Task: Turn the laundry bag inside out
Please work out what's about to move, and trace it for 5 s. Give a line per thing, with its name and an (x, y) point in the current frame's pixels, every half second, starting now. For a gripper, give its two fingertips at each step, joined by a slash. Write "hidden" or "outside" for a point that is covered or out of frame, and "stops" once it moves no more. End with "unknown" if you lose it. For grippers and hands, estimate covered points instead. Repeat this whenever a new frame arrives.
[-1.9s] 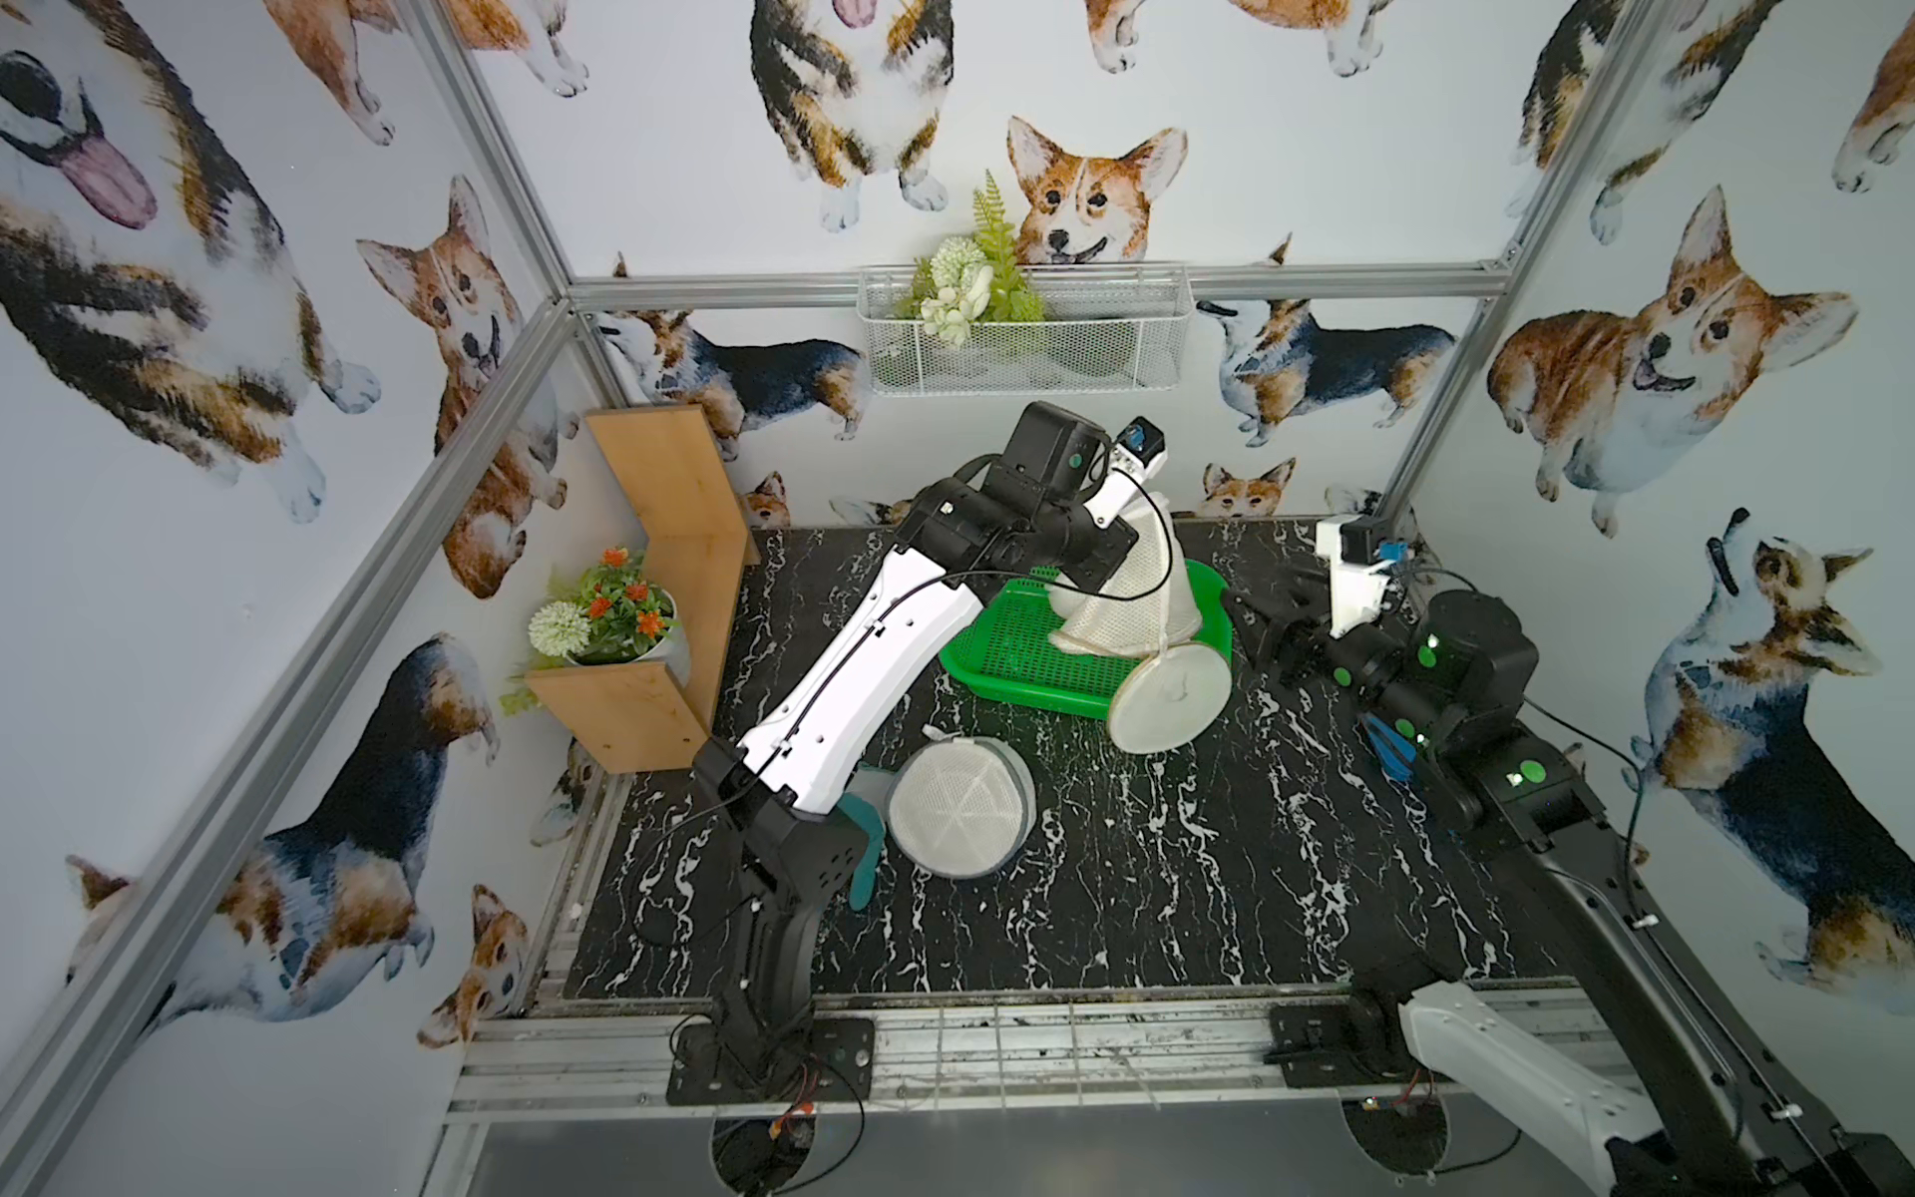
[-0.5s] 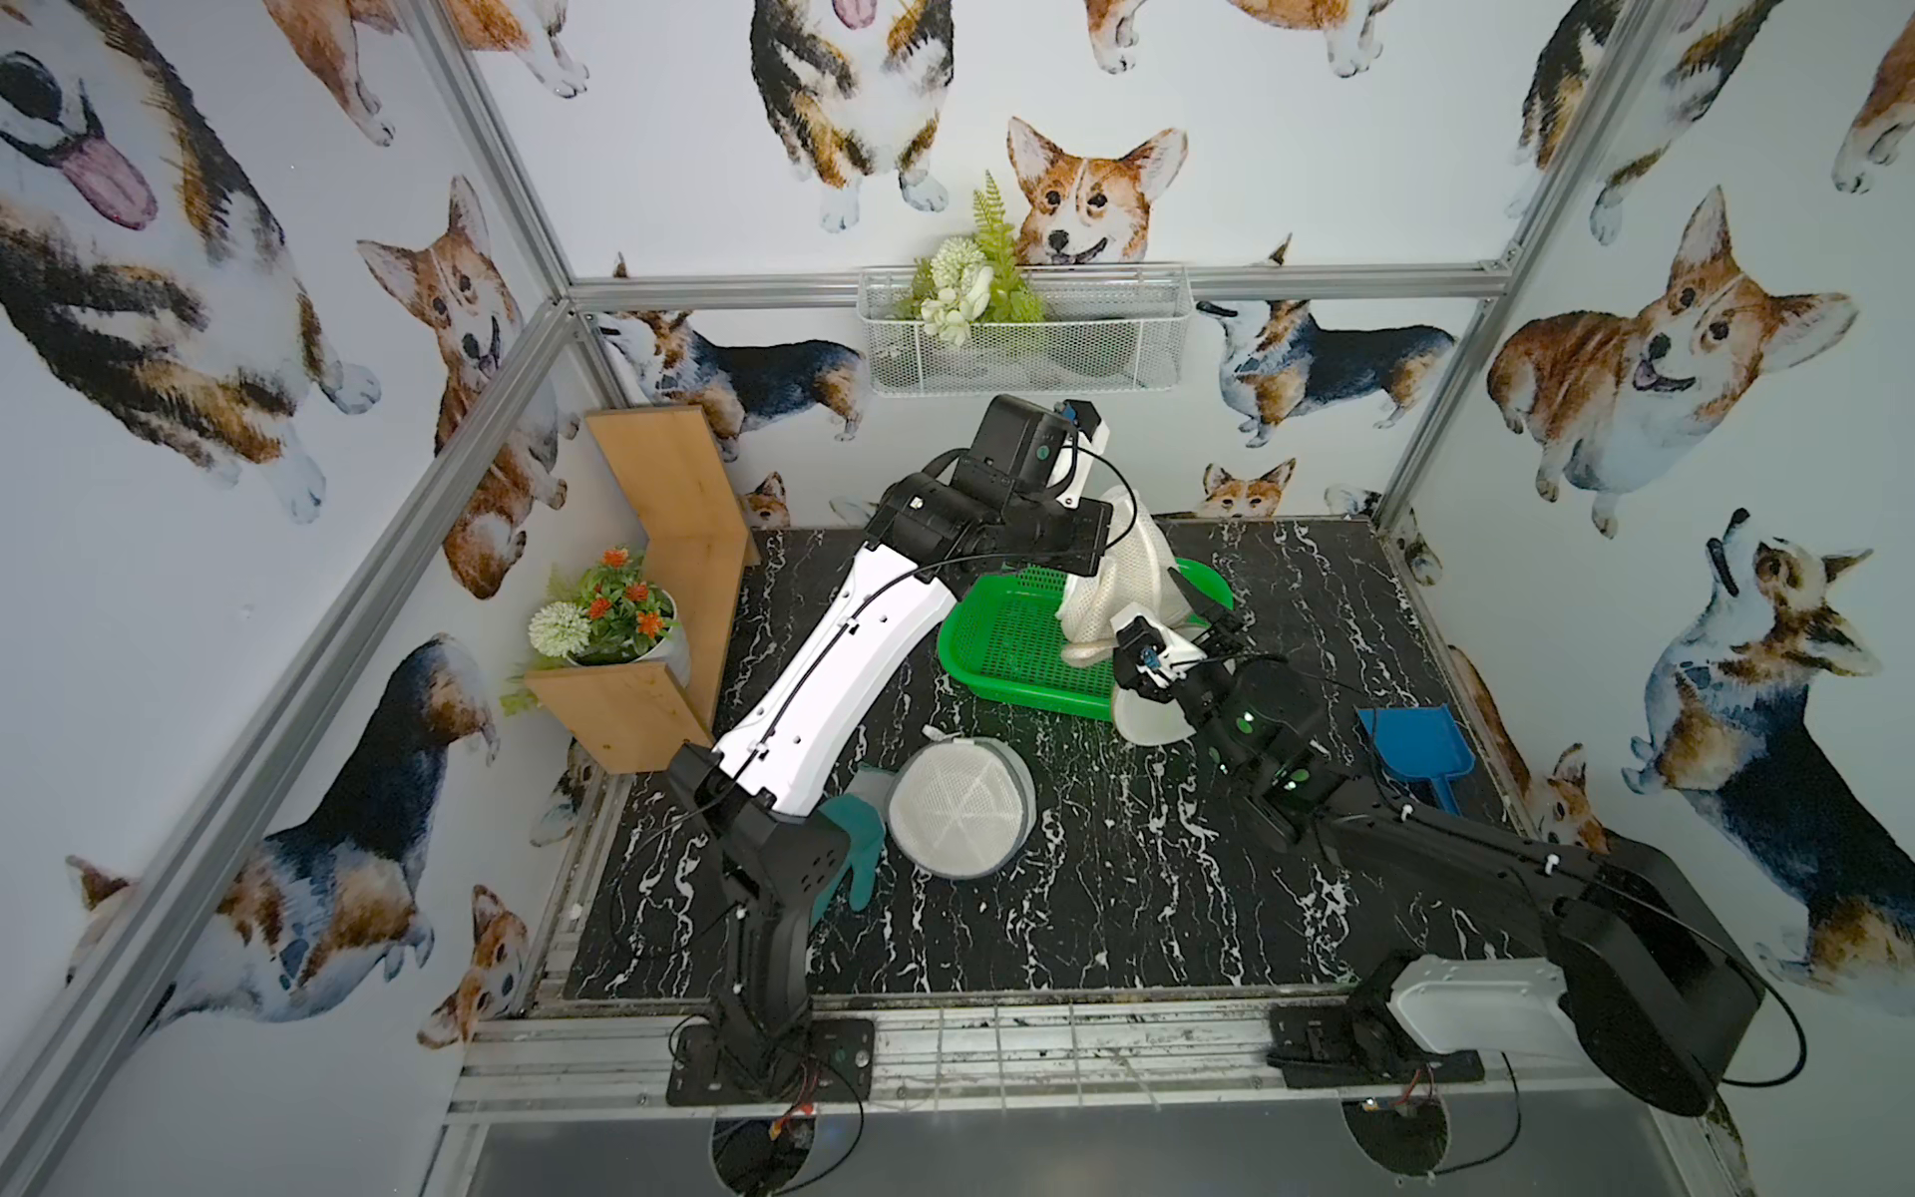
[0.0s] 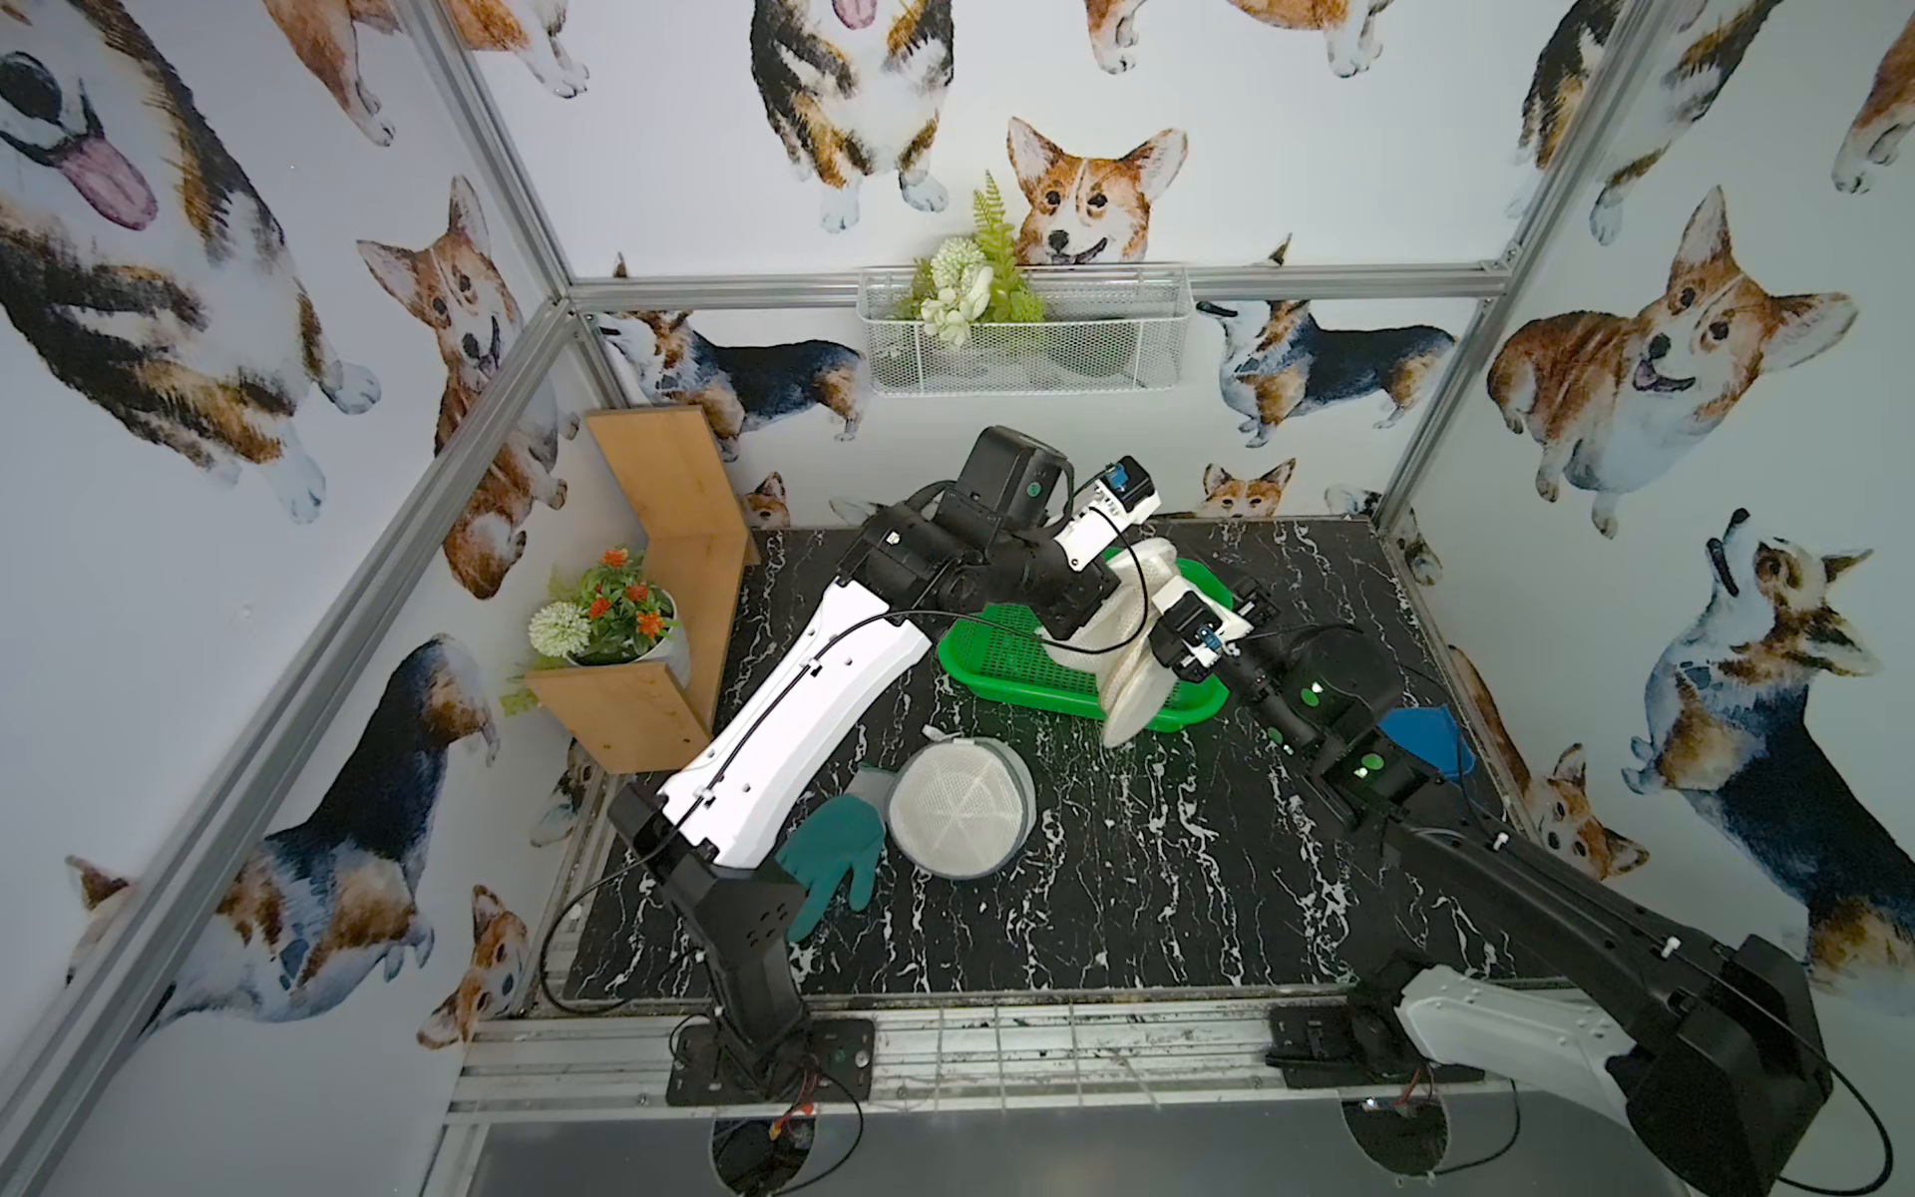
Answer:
cream mesh laundry bag: (1131, 631) (1119, 670) (1119, 687) (1130, 685) (1139, 629) (1145, 570) (1153, 528) (1157, 507) (1156, 520) (1170, 535) (1177, 572)
left gripper: (1140, 554)/(1146, 566) (1137, 601)/(1140, 613) (1139, 614)/(1140, 626) (1119, 598)/(1117, 613) (1018, 584)/(1074, 632) (1014, 601)/(1086, 656) (1104, 629)/(1137, 661) (1159, 661)/(1164, 684) (1144, 666)/(1152, 708) (1046, 499)/(1122, 574) (1087, 500)/(1144, 572)
right gripper: (1179, 581)/(1167, 596) (1161, 596)/(1152, 607) (1152, 610)/(1146, 622) (1181, 622)/(1174, 636) (1212, 588)/(1205, 601) (1223, 536)/(1214, 546) (1231, 491)/(1218, 498) (1224, 467)/(1209, 473) (1199, 473)/(1184, 480) (1190, 479)/(1179, 488) (1178, 504)/(1167, 518)

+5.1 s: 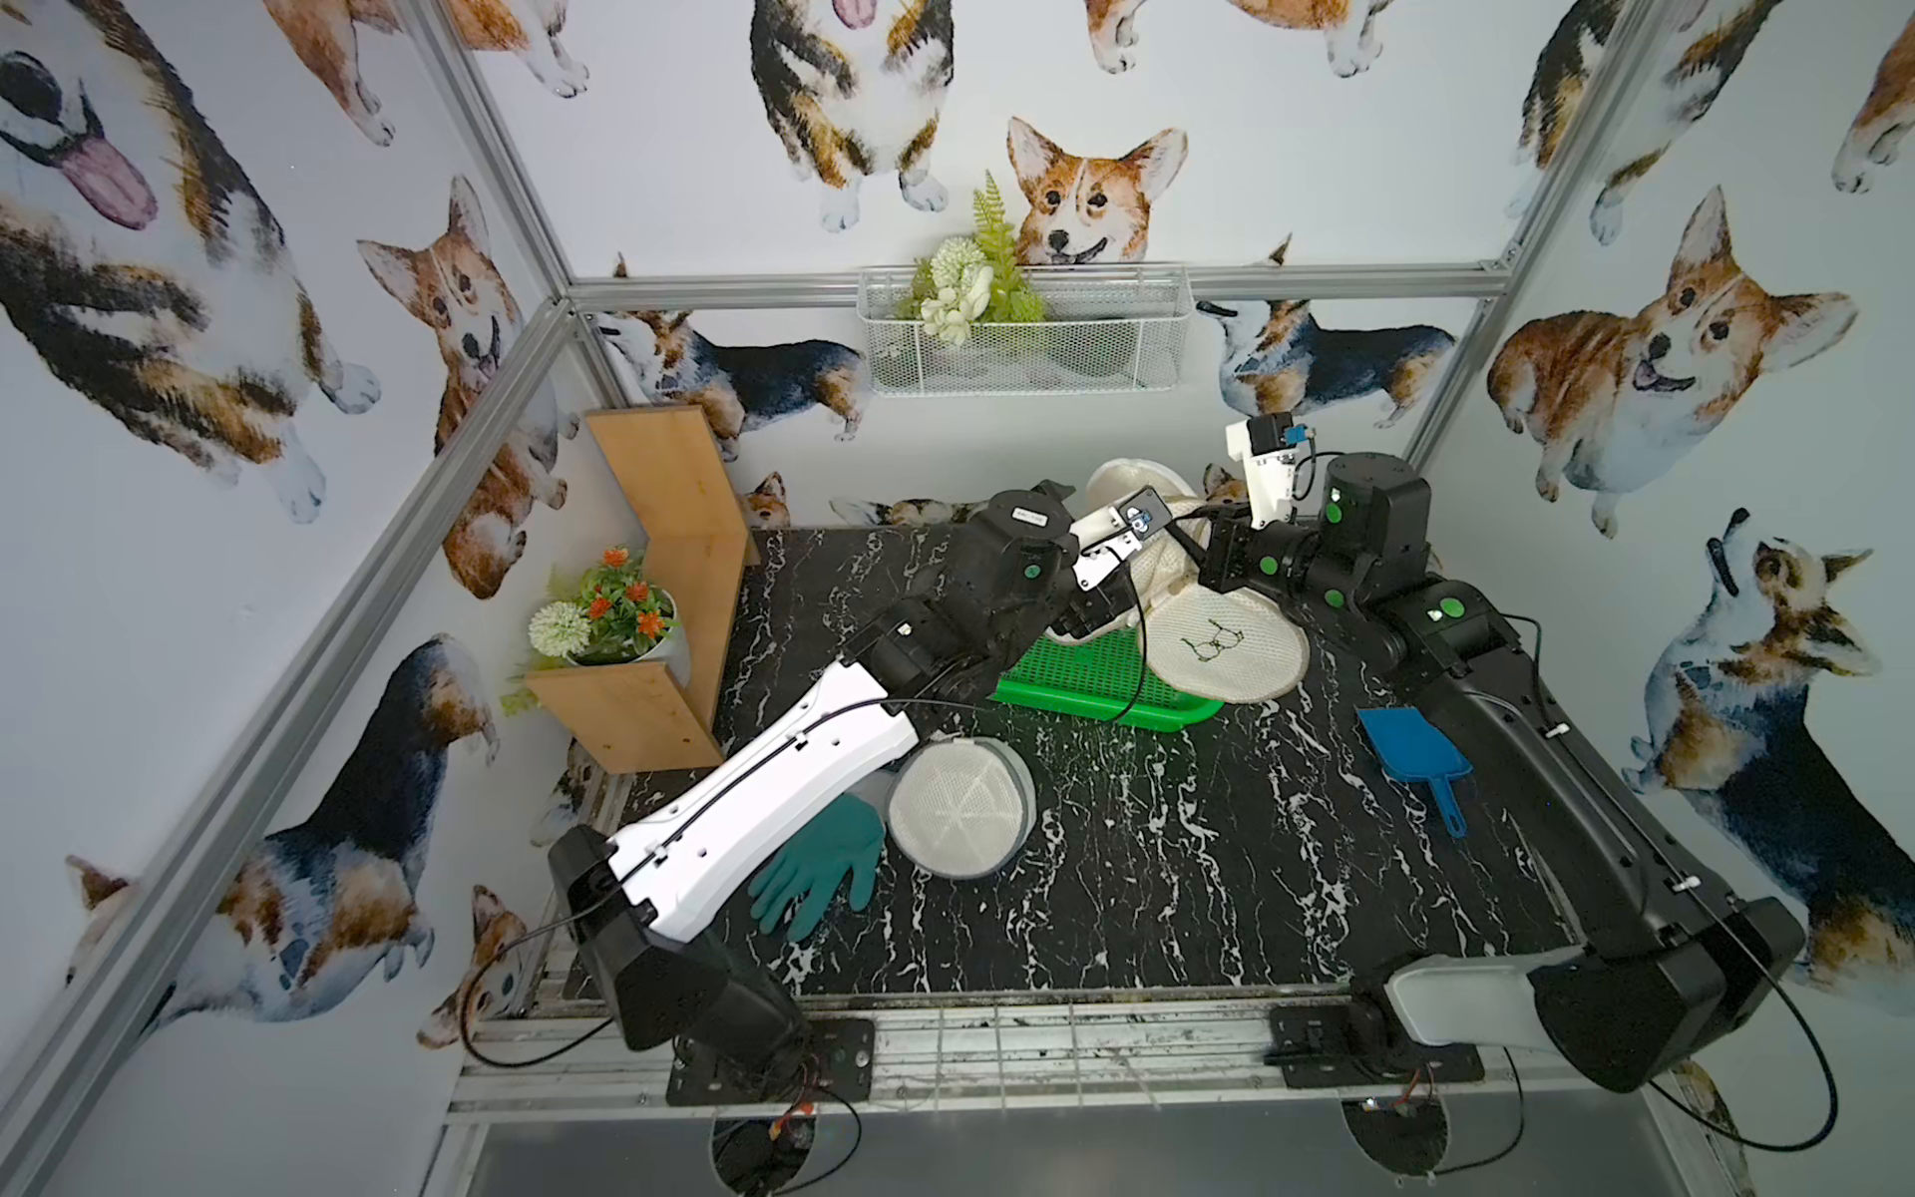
cream mesh laundry bag: (1176, 581) (1167, 604) (1140, 622) (1180, 670) (1183, 698) (1163, 675) (1160, 615) (1161, 589) stops
left gripper: (1095, 503)/(1146, 575) (1119, 545)/(1131, 560) (1116, 533)/(1128, 548) (1135, 538)/(1144, 550) (1091, 587)/(1097, 599) (1044, 596)/(1043, 613) (1028, 588)/(1023, 601) (983, 584)/(1041, 627) (1009, 547)/(1047, 611) (1036, 561)/(1053, 592) (1072, 593)/(1079, 600)
right gripper: (1176, 509)/(1164, 524) (1161, 533)/(1152, 545) (1158, 566)/(1149, 578) (1187, 645)/(1183, 654) (1186, 672)/(1183, 681) (1178, 633)/(1172, 642) (1190, 563)/(1184, 572) (1202, 532)/(1193, 541) (1193, 530)/(1186, 539) (1194, 519)/(1189, 528) (1202, 507)/(1195, 516)

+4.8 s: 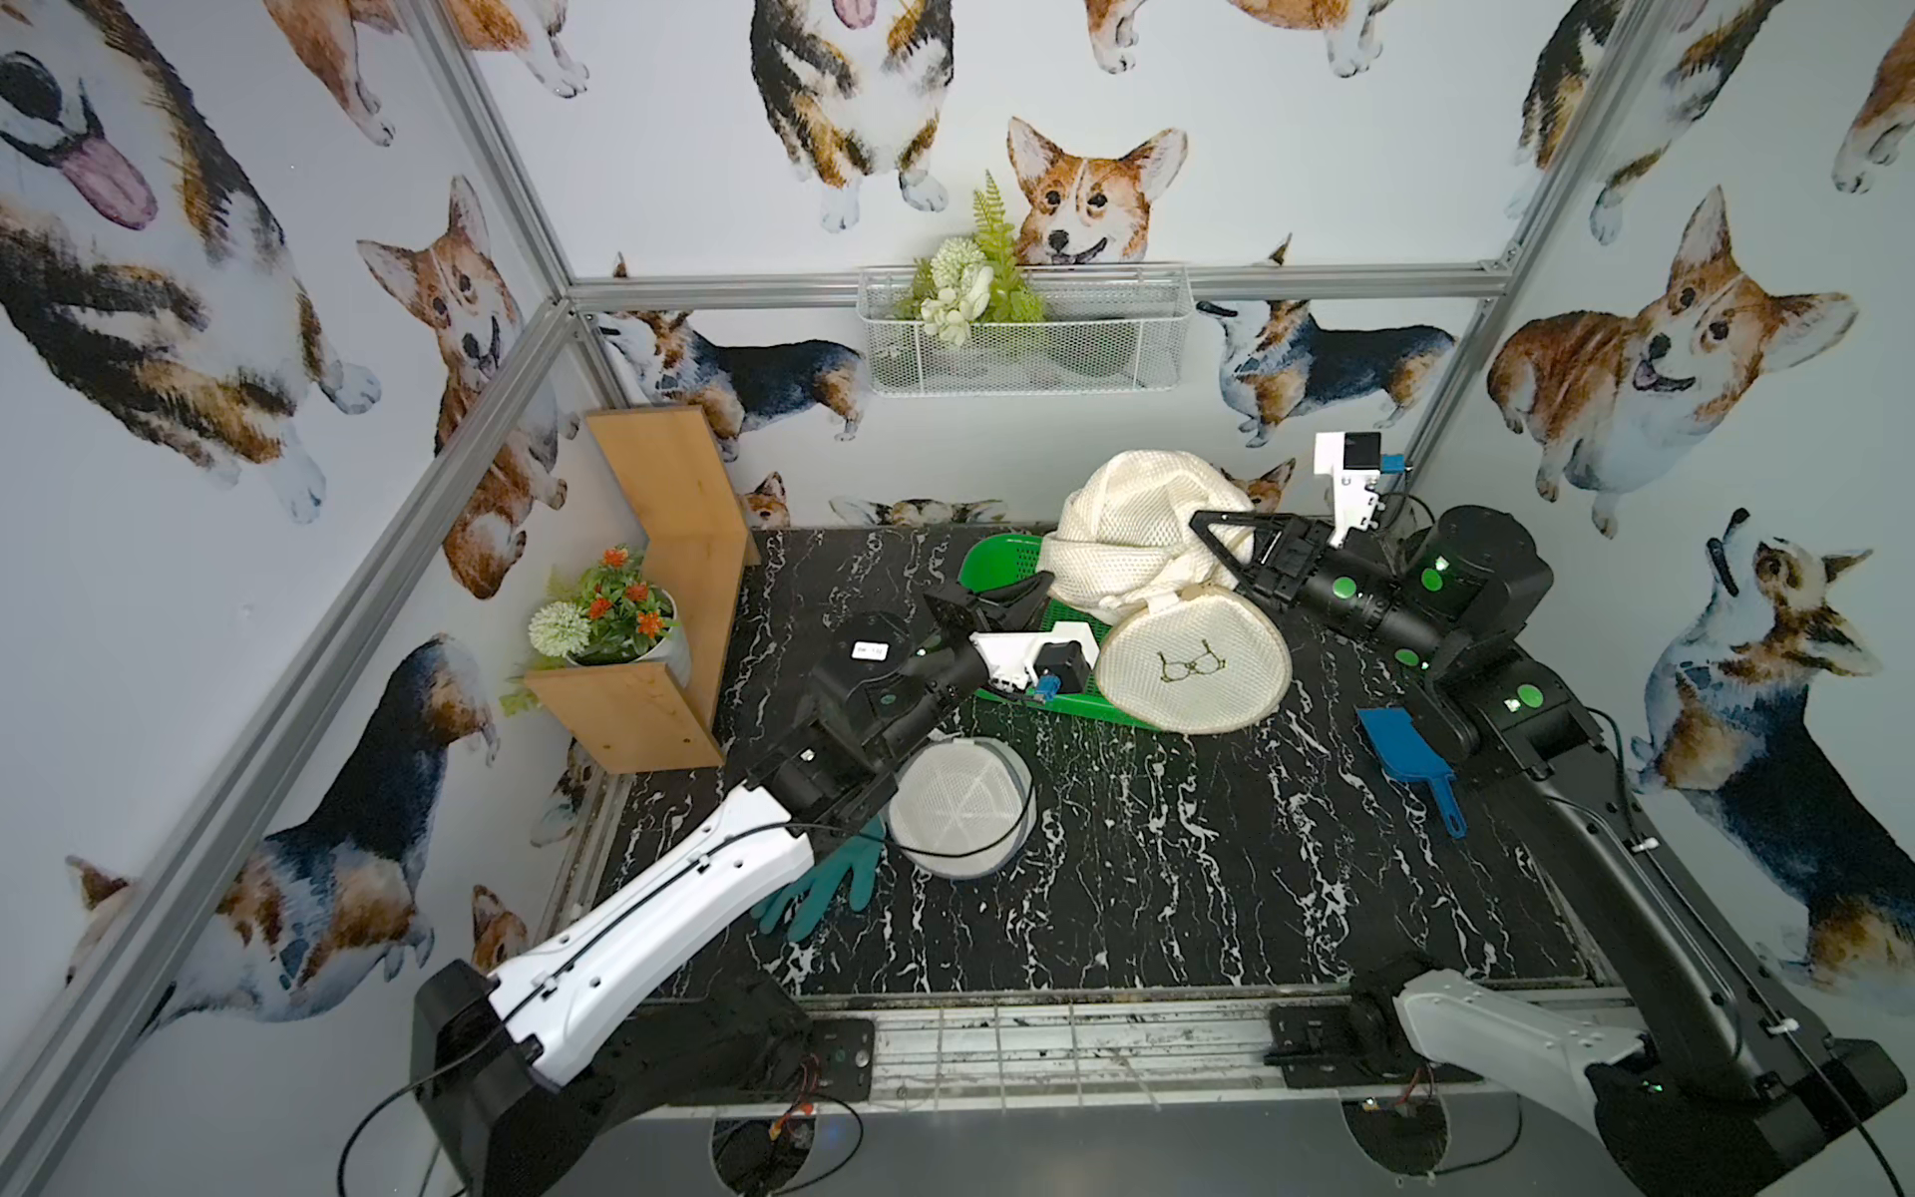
cream mesh laundry bag: (1164, 584) (1179, 597) (1193, 585) (1202, 589) (1187, 639) (1171, 666) (1156, 654) (1138, 631) (1125, 622) (1135, 642) (1137, 643)
left gripper: (1050, 575)/(1056, 581) (1105, 619)/(1112, 629) (1101, 636)/(1120, 661) (991, 588)/(1056, 624) (1032, 563)/(1089, 611) (1081, 576)/(1111, 622) (1077, 604)/(1093, 625) stops
right gripper: (1197, 512)/(1191, 521) (1210, 500)/(1202, 509) (1223, 497)/(1214, 506) (1218, 527)/(1209, 536) (1188, 585)/(1182, 594) (1167, 624)/(1165, 633) (1183, 615)/(1167, 642) (1204, 578)/(1174, 622) (1185, 548)/(1170, 569) stops

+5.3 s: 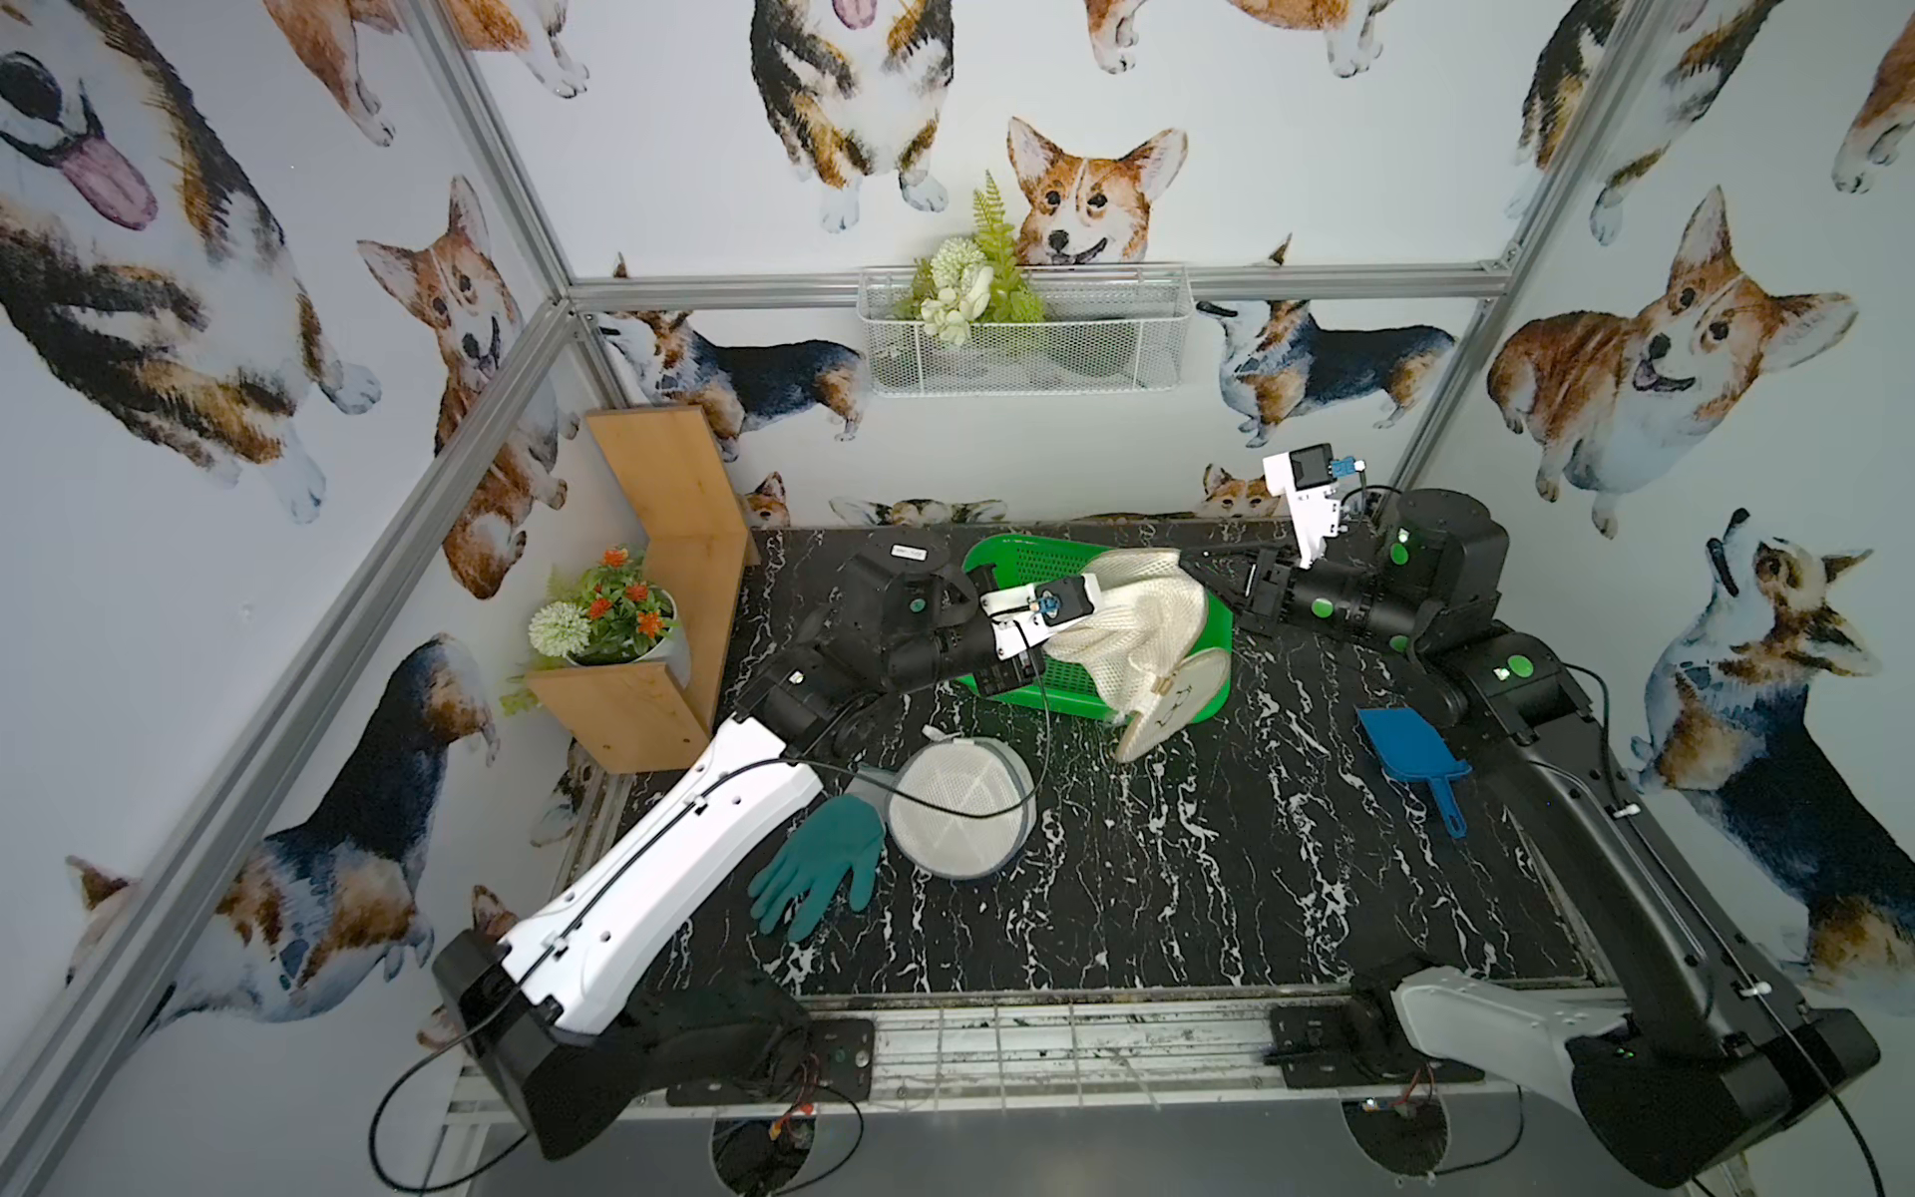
cream mesh laundry bag: (1137, 640) (1132, 649) (1136, 612) (1146, 607) (1146, 604) (1140, 661) (1143, 619) (1158, 625) (1135, 558) (1114, 515) (1116, 505)
left gripper: (1077, 616)/(1083, 628) (1077, 624)/(1081, 635) (1080, 592)/(1085, 601) (1092, 590)/(1095, 598) (1089, 590)/(1092, 598) (1101, 637)/(1104, 646) (1077, 587)/(1080, 596) (1098, 587)/(1101, 596) (1078, 545)/(1082, 554) (1063, 516)/(1069, 525) (1060, 510)/(1066, 519)
right gripper: (1188, 551)/(1179, 566) (1206, 564)/(1197, 582) (1262, 551)/(1249, 583) (1215, 566)/(1209, 581) (1236, 548)/(1227, 569) (1218, 587)/(1212, 598) (1239, 581)/(1233, 593) (1266, 578)/(1257, 590) (1279, 578)/(1266, 604) (1228, 588)/(1208, 603) (1205, 555)/(1189, 567)

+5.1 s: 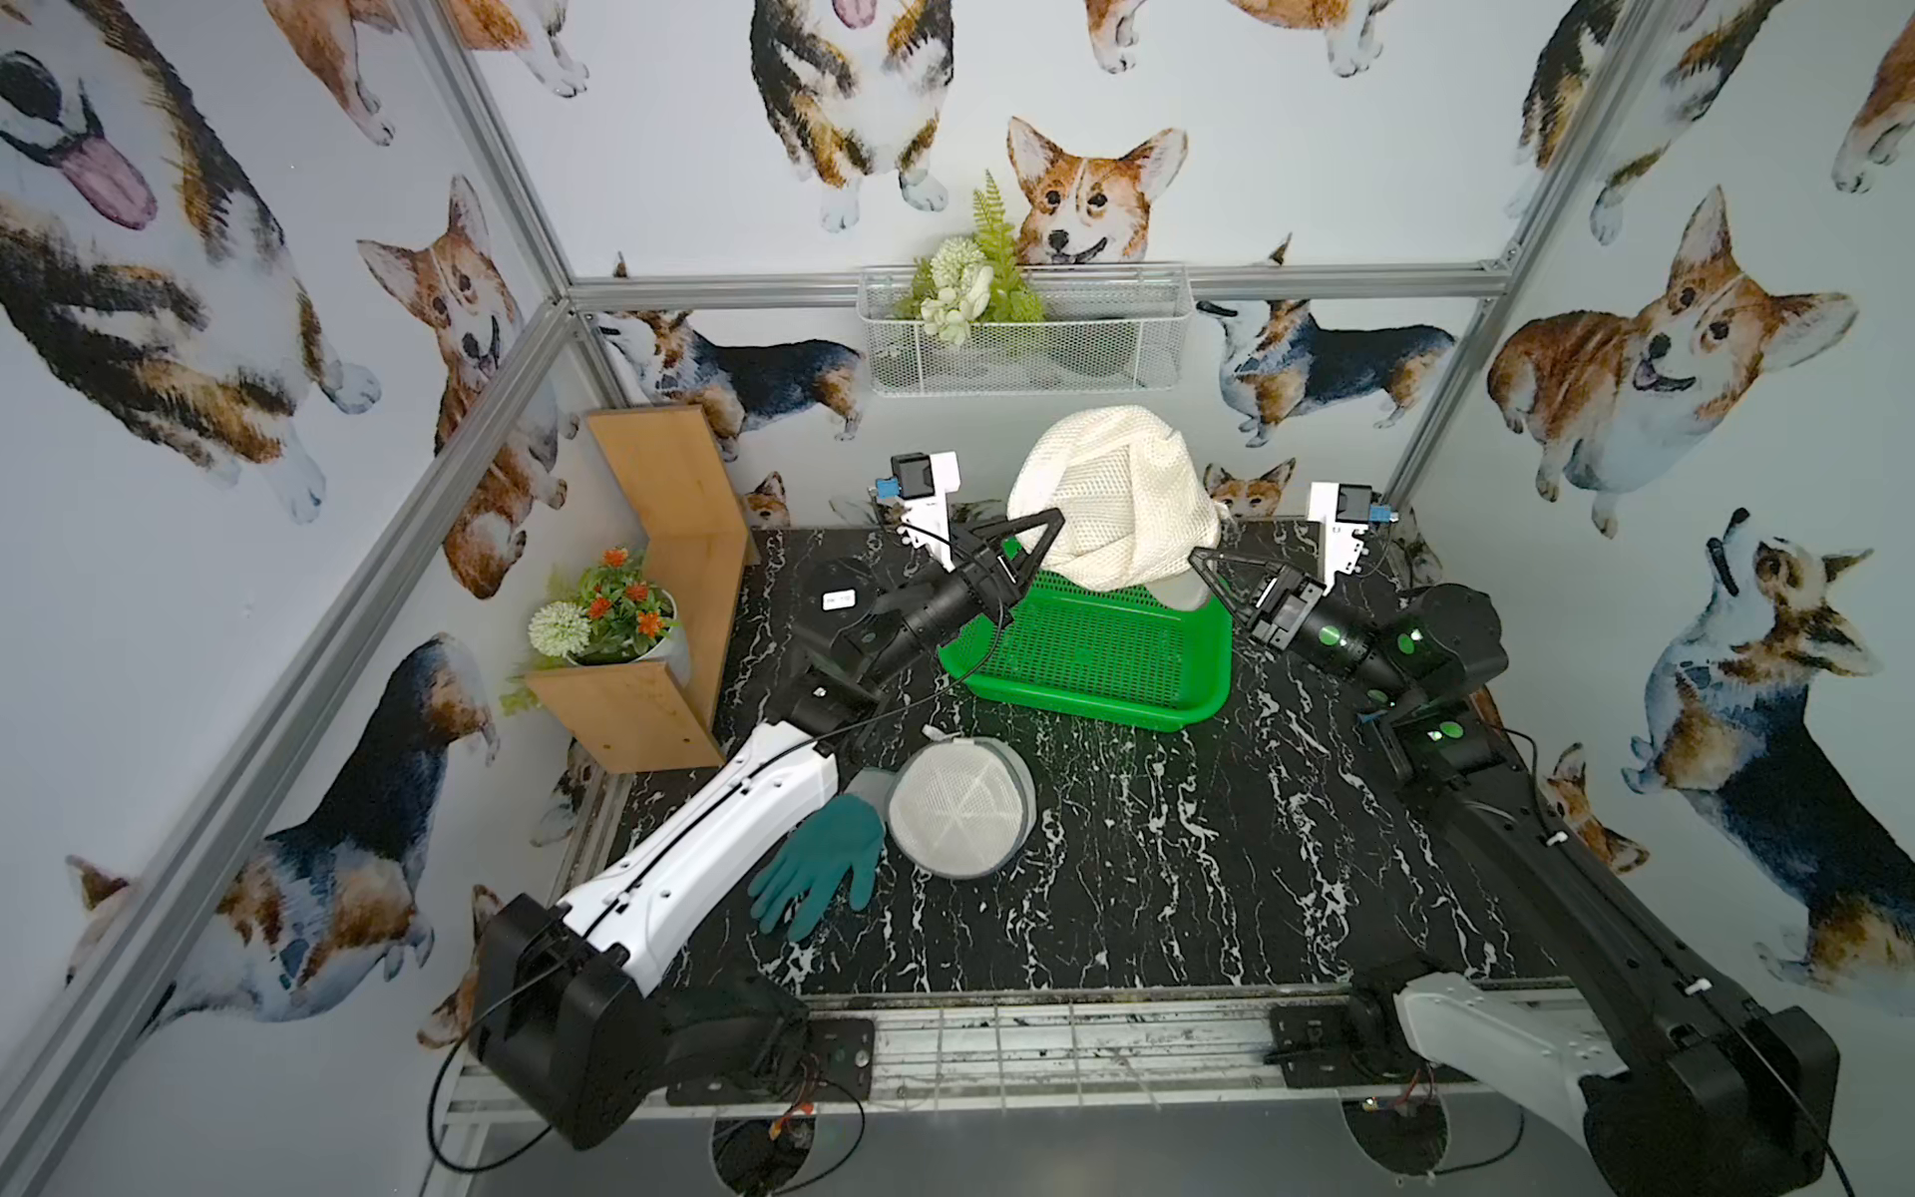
cream mesh laundry bag: (1116, 503) (1143, 512) (1142, 501) (1128, 484) (1114, 475) (1145, 487) (1176, 500) (1191, 509) (1188, 533) (1185, 533) (1201, 517)
left gripper: (1059, 509)/(1065, 518) (1074, 506)/(1080, 515) (1088, 494)/(1094, 503) (1078, 492)/(1084, 501) (1069, 484)/(1076, 494) (1077, 505)/(1087, 516) (1086, 527)/(1098, 539) (1119, 515)/(1125, 527) (1098, 533)/(1104, 545) (1086, 528)/(1089, 540) (1093, 518)/(1096, 530)
right gripper: (1203, 548)/(1188, 560) (1263, 569)/(1248, 581) (1239, 541)/(1227, 550) (1264, 526)/(1251, 537) (1269, 553)/(1255, 567) (1240, 522)/(1229, 533) (1212, 491)/(1203, 500) (1212, 503)/(1206, 512) (1200, 527)/(1194, 536) (1205, 529)/(1199, 538) (1244, 514)/(1238, 525)

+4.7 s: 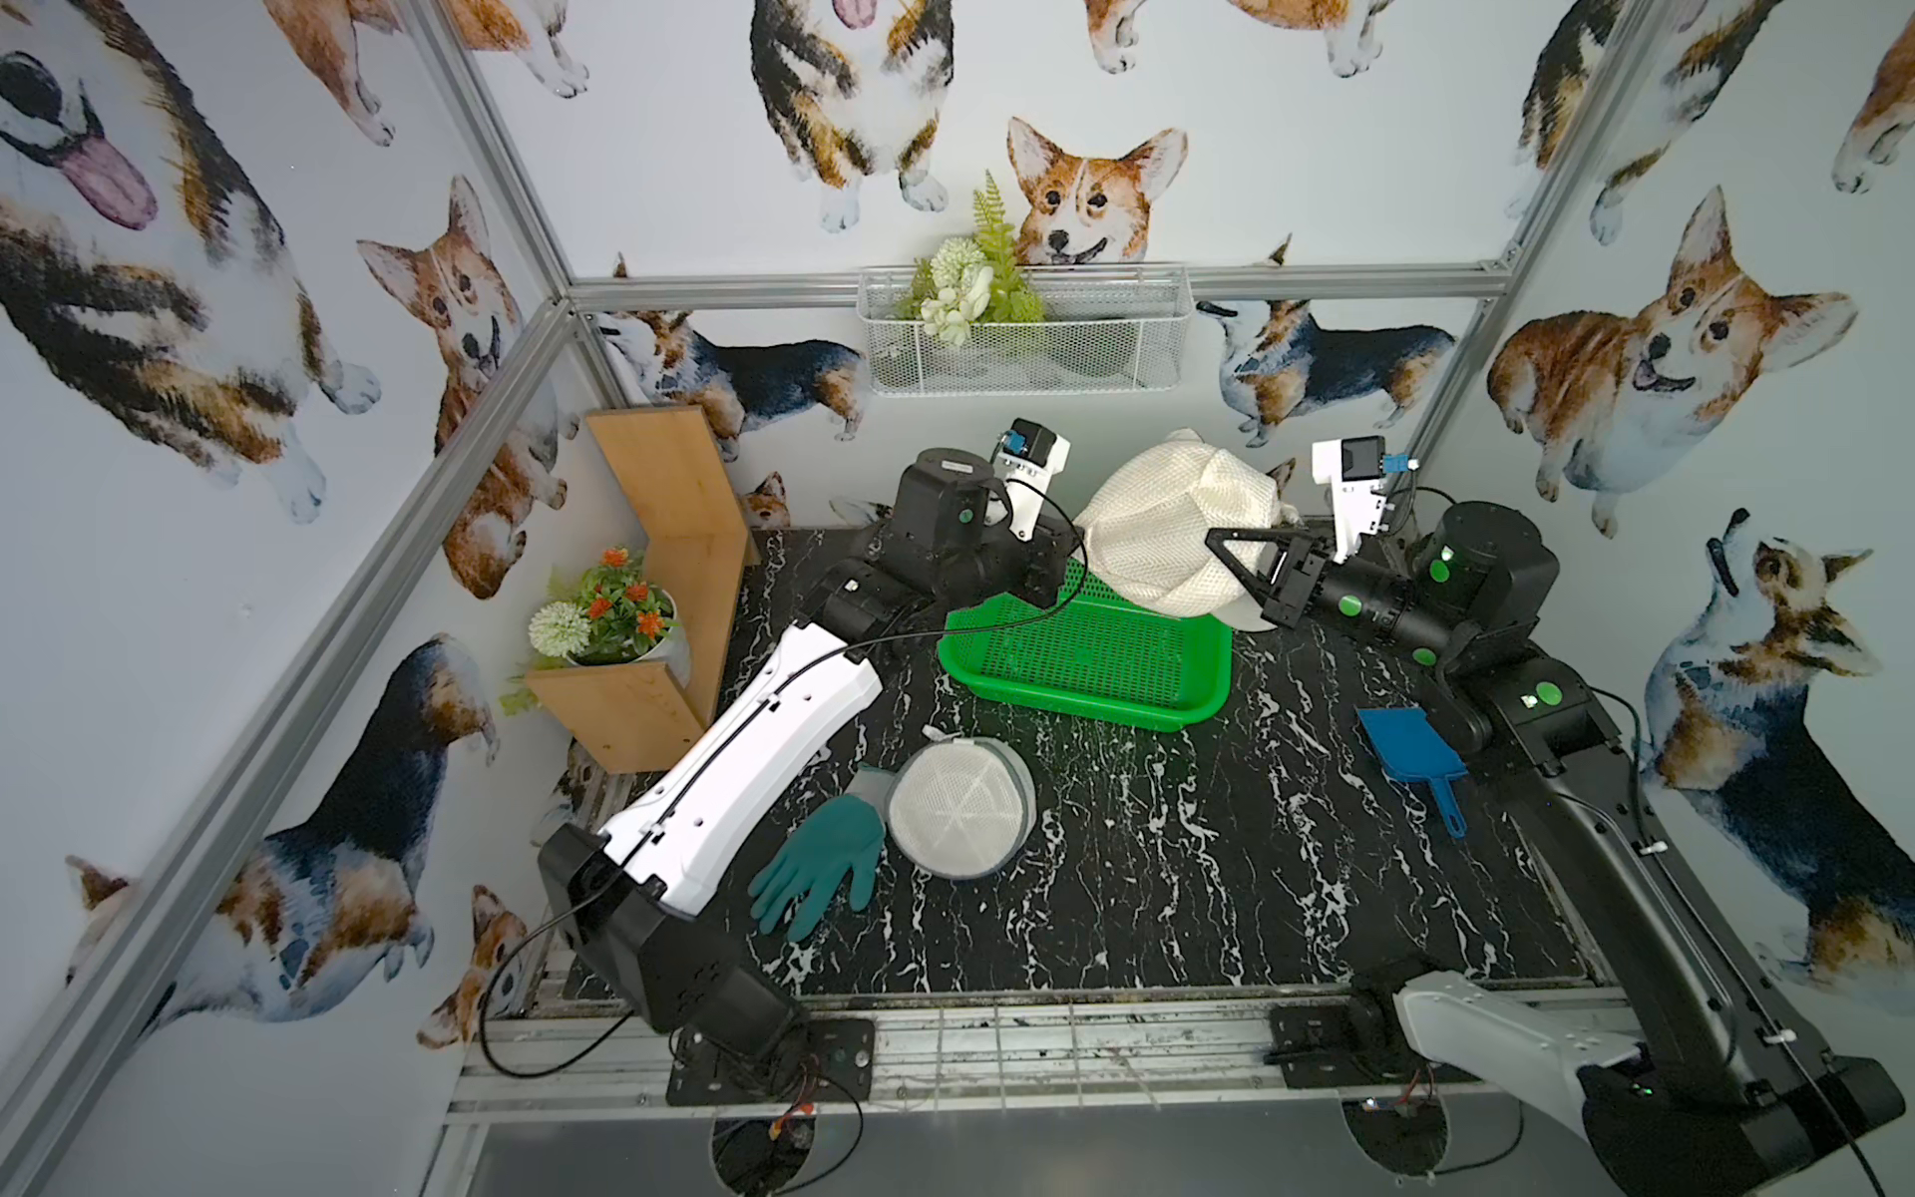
cream mesh laundry bag: (1185, 530) (1212, 509) (1215, 509) (1208, 493) (1226, 472) (1246, 459) (1245, 474) (1239, 507) (1244, 531) (1221, 559) (1205, 568)
left gripper: (1080, 527)/(1083, 539) (1101, 512)/(1104, 524) (1113, 494)/(1116, 506) (1129, 494)/(1134, 506) (1121, 484)/(1151, 528) (1130, 467)/(1173, 528) (1181, 478)/(1210, 521) (1230, 537)/(1258, 575) (1218, 576)/(1255, 617) (1106, 532)/(1129, 560) (1121, 547)/(1130, 564)
right gripper: (1212, 527)/(1206, 536) (1266, 506)/(1260, 518) (1263, 503)/(1257, 512) (1258, 489)/(1250, 498) (1282, 466)/(1271, 475) (1305, 449)/(1293, 458) (1300, 455)/(1288, 463) (1288, 470)/(1276, 477) (1289, 497)/(1277, 503) (1250, 539)/(1242, 548) (1232, 552)/(1226, 561)

